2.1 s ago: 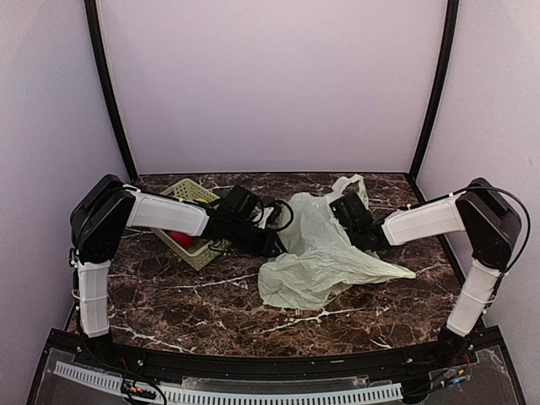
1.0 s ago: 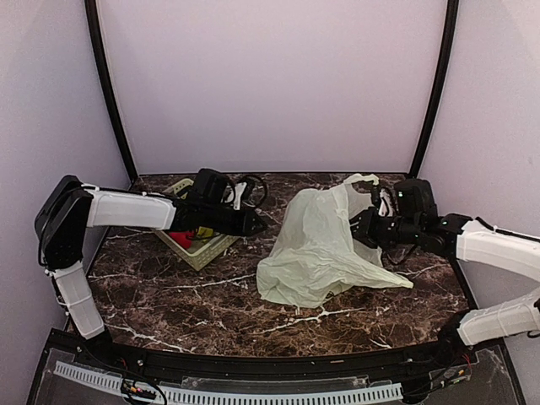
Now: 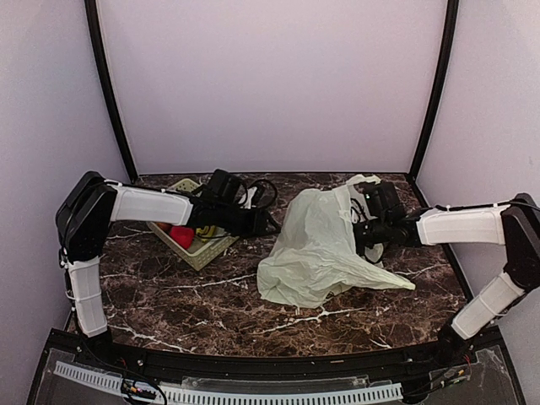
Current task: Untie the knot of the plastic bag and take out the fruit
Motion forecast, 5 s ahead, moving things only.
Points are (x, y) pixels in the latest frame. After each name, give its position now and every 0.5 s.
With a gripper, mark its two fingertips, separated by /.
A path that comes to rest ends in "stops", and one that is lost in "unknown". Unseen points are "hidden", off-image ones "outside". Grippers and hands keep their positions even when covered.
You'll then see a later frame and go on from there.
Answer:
pale green plastic bag: (323, 248) (323, 248) (322, 247) (322, 248) (323, 248) (323, 248) (323, 248) (318, 245) (303, 244) stops
robot's left gripper: (267, 233)/(279, 231) (270, 254)/(279, 252) (274, 254)/(281, 252) (280, 254)/(284, 252) (266, 240)/(273, 239) (248, 243)/(263, 247) (261, 254)/(276, 261) (264, 257)/(269, 259) (258, 255)/(259, 255) (257, 254)/(258, 254) (262, 253)/(262, 253)
robot's right gripper: (315, 239)/(326, 247) (296, 253)/(310, 265) (285, 256)/(300, 270) (281, 258)/(291, 268) (298, 250)/(302, 253) (338, 232)/(341, 235) (350, 228)/(355, 232) (317, 250)/(329, 257) (290, 245)/(308, 253) (281, 238)/(299, 245) (271, 254)/(291, 261)

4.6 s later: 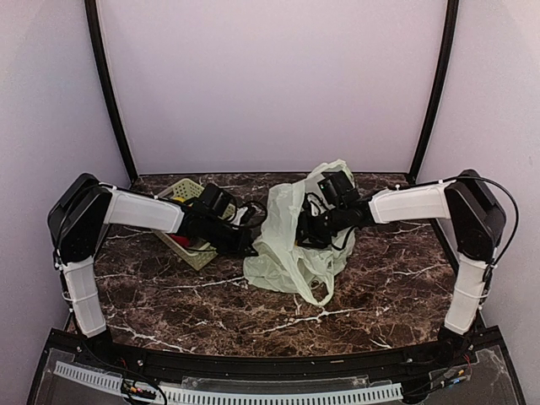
pale green plastic bag: (302, 239) (301, 242) (301, 240) (302, 235) (304, 237) (303, 235) (300, 233) (296, 234) (292, 235) (286, 236) (280, 237)
yellow lemon: hidden (283, 248) hidden (281, 246) (279, 244) hidden hidden hidden (272, 233) hidden hidden
pale green perforated basket: (192, 223) (191, 223) (189, 222) (184, 220) (182, 219) (182, 219) (182, 219) (180, 218) (177, 217) stops
robot's left gripper: (258, 253)/(258, 253) (262, 252)/(263, 252) (264, 254)/(264, 254) (253, 249)/(253, 249) (251, 249)/(252, 249) (253, 247)/(254, 247) (260, 250)/(260, 250) (262, 253)/(262, 253) (249, 246)/(249, 246) (246, 250)/(246, 250) (247, 256)/(247, 256)
robot's right gripper: (280, 237)/(297, 244) (270, 254)/(290, 262) (272, 252)/(280, 256) (293, 230)/(298, 232) (299, 233)/(306, 235) (277, 241)/(292, 248) (266, 245)/(281, 253) (267, 246)/(271, 249) (290, 229)/(291, 229) (289, 227)/(295, 231) (265, 230)/(278, 238)

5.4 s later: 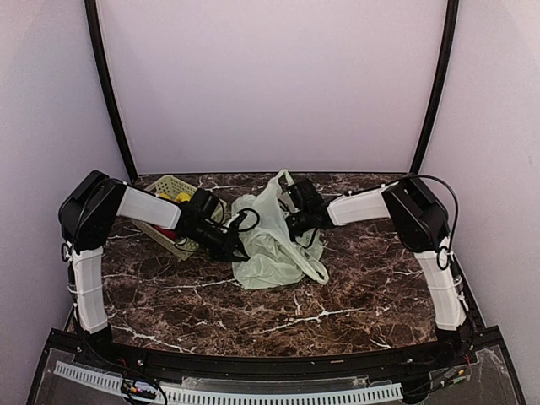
pale green plastic bag: (276, 240) (274, 240) (273, 241) (274, 241) (275, 240) (276, 240) (275, 238) (276, 238) (282, 246) (287, 253) (290, 261)
robot's left gripper: (250, 259)/(251, 259) (252, 259)/(252, 259) (239, 259)/(239, 259) (231, 255)/(242, 252) (225, 234)/(241, 229) (237, 242)/(248, 236) (245, 244)/(249, 242) (250, 244)/(250, 244) (244, 245)/(244, 244) (251, 251)/(251, 251) (241, 254)/(251, 253)
robot's right gripper: (249, 238)/(262, 246) (248, 248)/(252, 251) (289, 214)/(291, 216) (298, 211)/(302, 213) (275, 221)/(284, 227) (257, 233)/(269, 241) (246, 232)/(259, 241) (244, 239)/(250, 243) (266, 230)/(269, 231) (282, 213)/(288, 217) (274, 229)/(282, 234)

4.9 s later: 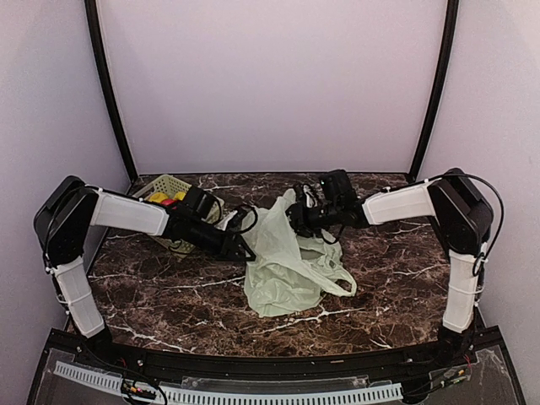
pale green plastic bag: (290, 261) (290, 261) (291, 266) (290, 272) (286, 272) (283, 270) (277, 255) (277, 254) (278, 261) (281, 265) (283, 266)
robot's left gripper: (244, 258)/(254, 257) (242, 245)/(255, 238) (245, 259)/(259, 251) (251, 262)/(259, 258) (257, 258)/(259, 256) (261, 253)/(261, 253) (242, 251)/(242, 250) (241, 250)/(242, 250) (255, 243)/(255, 243) (255, 248)/(255, 248) (255, 250)/(256, 250)
robot's right gripper: (275, 225)/(283, 229) (266, 229)/(278, 237) (270, 242)/(287, 254) (274, 245)/(289, 256) (261, 260)/(276, 273) (262, 263)/(271, 271) (284, 245)/(286, 246) (287, 244)/(291, 247) (244, 273)/(249, 273) (277, 247)/(287, 247) (269, 252)/(280, 253)

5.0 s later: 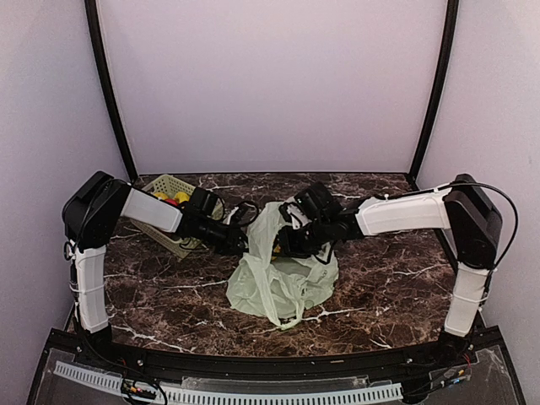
pale green plastic bag: (283, 266) (287, 263) (290, 257) (291, 255) (297, 252) (303, 250) (304, 254) (323, 269) stops
robot's left gripper: (255, 250)/(256, 250) (256, 252)/(256, 252) (257, 254)/(258, 254) (257, 255)/(258, 255) (260, 239)/(261, 239) (263, 235)/(263, 234) (260, 236)/(260, 236) (249, 238)/(264, 231) (267, 248)/(284, 240) (280, 248)/(281, 248) (277, 249)/(278, 249)
robot's right gripper: (270, 252)/(281, 254) (262, 247)/(281, 253) (254, 243)/(274, 250) (254, 244)/(268, 249) (276, 233)/(291, 238) (297, 234)/(311, 239) (299, 238)/(313, 242) (306, 255)/(320, 259) (303, 258)/(318, 262) (305, 261)/(320, 265) (308, 260)/(326, 265)

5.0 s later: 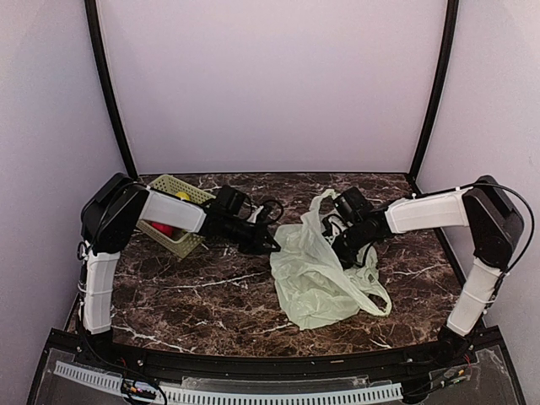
pale green plastic bag: (323, 269) (319, 263) (311, 256) stops
yellow lemon: hidden hidden (324, 205) (319, 197) (294, 197) (278, 202) (277, 205) (276, 210) (220, 205) (187, 203) (183, 202)
robot's left gripper: (277, 249)/(278, 249) (272, 247)/(273, 247) (265, 239)/(265, 239) (229, 208)/(250, 207) (257, 195)/(271, 187) (269, 206)/(280, 194) (273, 208)/(280, 201) (272, 211)/(279, 204) (219, 202)/(232, 199) (173, 206)/(188, 204) (181, 206)/(195, 205)
robot's right gripper: (308, 260)/(326, 265) (312, 259)/(328, 264) (319, 219)/(332, 224) (319, 203)/(327, 205) (292, 206)/(299, 203) (277, 216)/(284, 212) (277, 218)/(285, 213) (275, 219)/(289, 211) (316, 185)/(336, 185) (350, 179)/(375, 183) (352, 183)/(377, 188)

